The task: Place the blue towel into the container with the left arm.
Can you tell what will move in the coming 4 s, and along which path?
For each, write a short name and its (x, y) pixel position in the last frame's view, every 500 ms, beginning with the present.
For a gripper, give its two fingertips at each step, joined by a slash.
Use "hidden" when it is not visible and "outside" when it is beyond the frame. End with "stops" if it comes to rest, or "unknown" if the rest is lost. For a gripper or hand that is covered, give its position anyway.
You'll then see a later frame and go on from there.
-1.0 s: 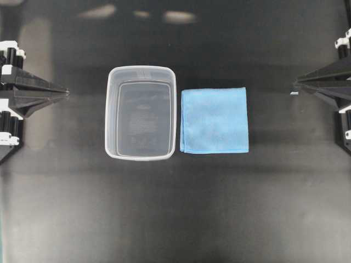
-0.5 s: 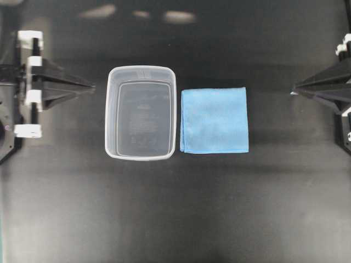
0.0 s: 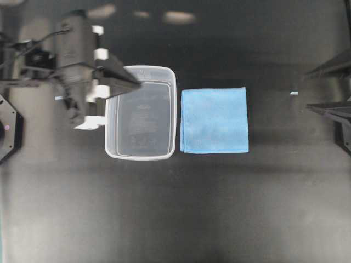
blue towel: (214, 121) (214, 121) (214, 121) (216, 120) (222, 117) (183, 101) (143, 101) (141, 109) (141, 117)
robot's left gripper: (139, 79)/(139, 87) (188, 67)/(191, 109) (221, 93)/(219, 129) (216, 104)/(215, 132) (226, 111)/(225, 116) (191, 87)/(191, 93) (144, 89)/(144, 96) (144, 92)/(144, 98) (144, 94)/(143, 102)
robot's right gripper: (310, 111)/(305, 74) (317, 105)/(313, 63) (336, 97)/(332, 53) stops

